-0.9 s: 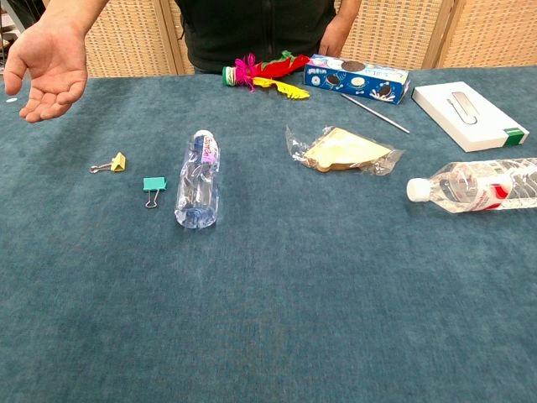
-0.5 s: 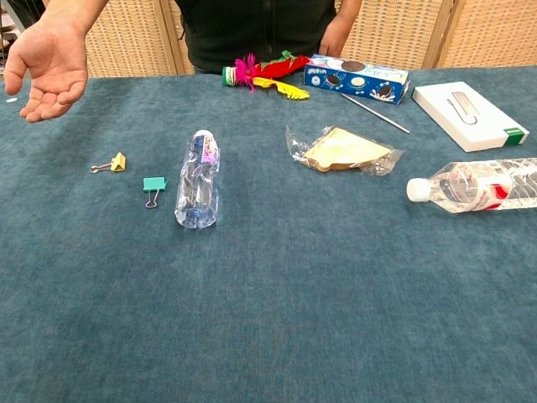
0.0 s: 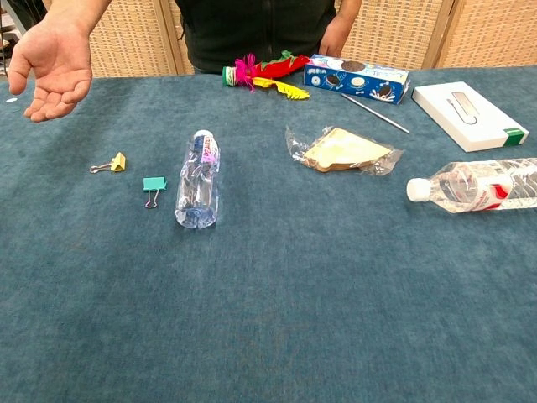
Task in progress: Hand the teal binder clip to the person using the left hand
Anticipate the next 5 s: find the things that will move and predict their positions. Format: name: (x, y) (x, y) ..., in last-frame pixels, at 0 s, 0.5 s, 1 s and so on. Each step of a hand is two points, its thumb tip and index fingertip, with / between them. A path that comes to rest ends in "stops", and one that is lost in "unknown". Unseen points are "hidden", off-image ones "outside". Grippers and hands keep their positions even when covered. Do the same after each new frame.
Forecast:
teal binder clip: (154, 188) (154, 188) (154, 188) (154, 188) (153, 190) (150, 192) (168, 185) (185, 140) (68, 49) (37, 68) (75, 97)
robot hand: outside (63, 224)/(108, 147) (107, 203)/(136, 156) (142, 199)/(161, 167) (149, 199)/(158, 179) (144, 197)/(151, 181) (161, 190)/(170, 171) (176, 148)/(188, 124) (60, 56)/(67, 33) (29, 76)/(36, 55) (14, 74)/(10, 23)

